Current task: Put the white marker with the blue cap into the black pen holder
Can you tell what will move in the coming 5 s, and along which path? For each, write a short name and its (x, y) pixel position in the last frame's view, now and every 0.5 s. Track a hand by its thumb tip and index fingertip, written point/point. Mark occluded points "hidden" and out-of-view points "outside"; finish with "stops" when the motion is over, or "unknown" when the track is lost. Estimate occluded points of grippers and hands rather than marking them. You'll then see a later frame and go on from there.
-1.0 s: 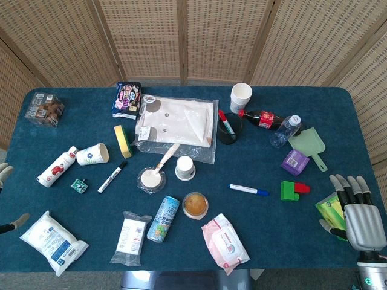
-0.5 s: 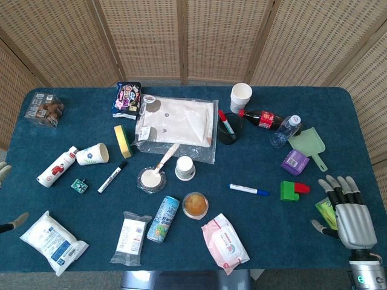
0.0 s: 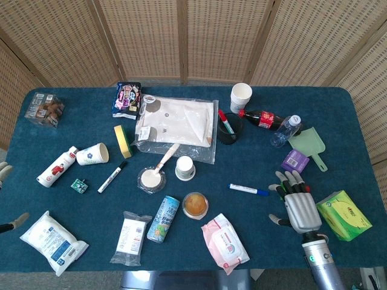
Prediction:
white marker with blue cap: (249, 190) (249, 190) (249, 190) (249, 190) (249, 189) (250, 189) (245, 175) (230, 151) (231, 126) (227, 113) (217, 109)
left robot hand: (28, 214)/(12, 166) (28, 213)/(11, 166) (28, 212)/(12, 165) (28, 212)/(12, 165) (29, 212)/(13, 165) (29, 212)/(14, 165) (30, 213)/(14, 165) (29, 213)/(14, 166) (28, 213)/(13, 165) (25, 209)/(7, 162) (20, 207)/(1, 160)
right robot hand: (270, 215)/(270, 187) (250, 208)/(250, 187) (249, 203)/(249, 187) (249, 199)/(249, 186) (249, 195)/(249, 185) (249, 193)/(250, 185) (245, 179)/(246, 172) (231, 155)/(233, 147) (228, 129)/(233, 122) (225, 117)/(230, 111) (216, 113)/(220, 107)

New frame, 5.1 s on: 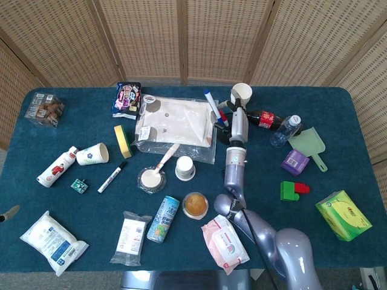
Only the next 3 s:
white marker with blue cap: (215, 109) (220, 109) (231, 115) (235, 122) stops
left robot hand: (19, 206)/(0, 159) (21, 206)/(0, 159) (22, 207)/(0, 159) (24, 208)/(3, 161) (28, 211)/(11, 164) (35, 215)/(22, 168) (41, 217)/(28, 170)
right robot hand: (213, 113)/(218, 107) (216, 113)/(222, 108) (226, 112)/(232, 98) (231, 106)/(238, 88) (245, 110)/(252, 86) (293, 150)/(298, 121) (324, 184)/(331, 154)

